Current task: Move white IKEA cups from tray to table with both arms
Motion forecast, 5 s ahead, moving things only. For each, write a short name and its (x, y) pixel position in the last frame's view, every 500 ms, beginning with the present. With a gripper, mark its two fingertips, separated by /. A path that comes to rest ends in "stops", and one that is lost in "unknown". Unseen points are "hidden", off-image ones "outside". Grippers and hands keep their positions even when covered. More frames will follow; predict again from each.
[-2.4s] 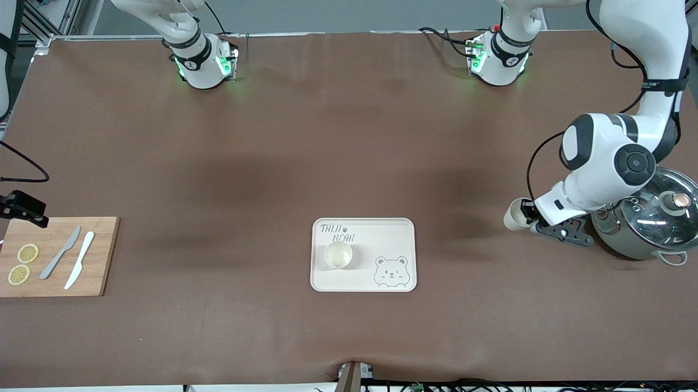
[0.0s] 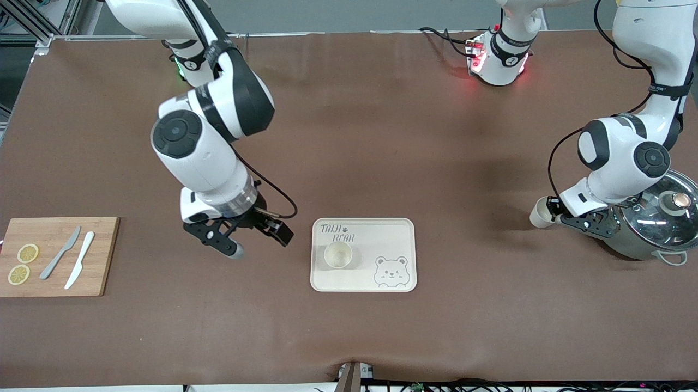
white cup: (545, 212) (551, 218) (551, 219) (554, 211) (557, 202) (543, 197) (542, 206) (546, 211) stops
robot's left gripper: (557, 218)/(558, 219) (563, 223)/(565, 223) (564, 226)/(565, 227) (564, 226)/(565, 226) (571, 210)/(572, 210) (555, 202)/(556, 202) (553, 210)/(554, 210) (557, 216)/(558, 216) stops
robot's right gripper: (256, 226)/(286, 242) (283, 230)/(313, 244) (288, 234)/(318, 247) (293, 240)/(323, 251) (295, 242)/(324, 253) (307, 241)/(336, 251) (307, 243)/(335, 251) (312, 242)/(340, 249) (314, 243)/(339, 250) (325, 248)/(328, 249) (328, 249)/(329, 249)

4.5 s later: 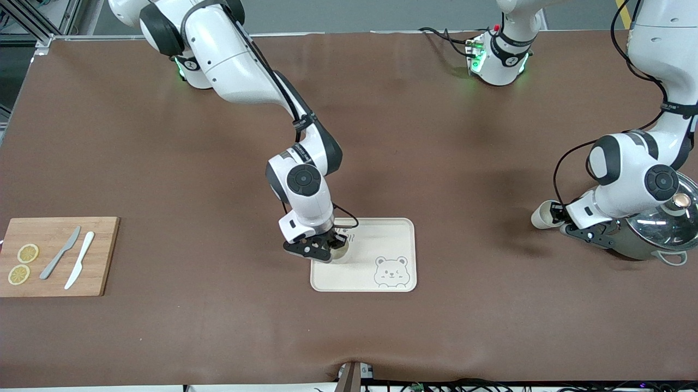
white cup: (336, 248) (338, 249) (316, 243) (262, 241) (220, 247) (196, 253) (180, 255) (172, 257) stops
robot's left gripper: (558, 220)/(559, 220) (555, 221)/(556, 221) (550, 220)/(554, 222) (543, 217)/(567, 225) (557, 203)/(588, 213) (556, 206)/(592, 212) (559, 207)/(597, 210) (546, 198)/(586, 200) (528, 187)/(573, 190) (543, 190)/(588, 193) (541, 190)/(586, 194)
robot's right gripper: (324, 247)/(329, 249) (327, 249)/(328, 249) (313, 243)/(315, 244) (248, 243)/(249, 243) (205, 247)/(206, 247) (184, 257)/(185, 257) (167, 260)/(168, 259) (162, 262)/(163, 262) (164, 263)/(165, 262) (156, 267)/(169, 264) (97, 253)/(131, 244)

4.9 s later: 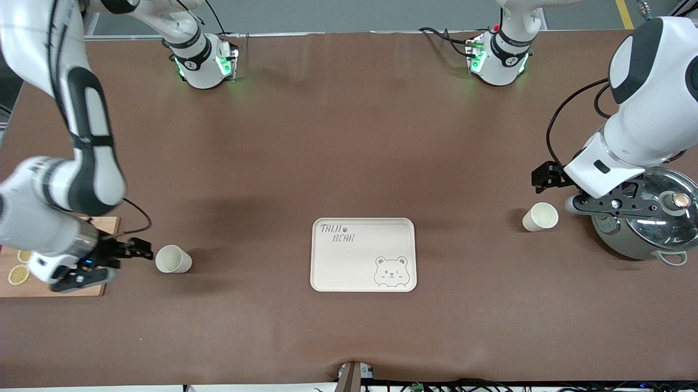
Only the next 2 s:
robot's right gripper: (120, 263)/(150, 256) (49, 211)/(89, 205) (33, 178)/(75, 175) (8, 148)/(56, 146) (3, 148)/(50, 146)

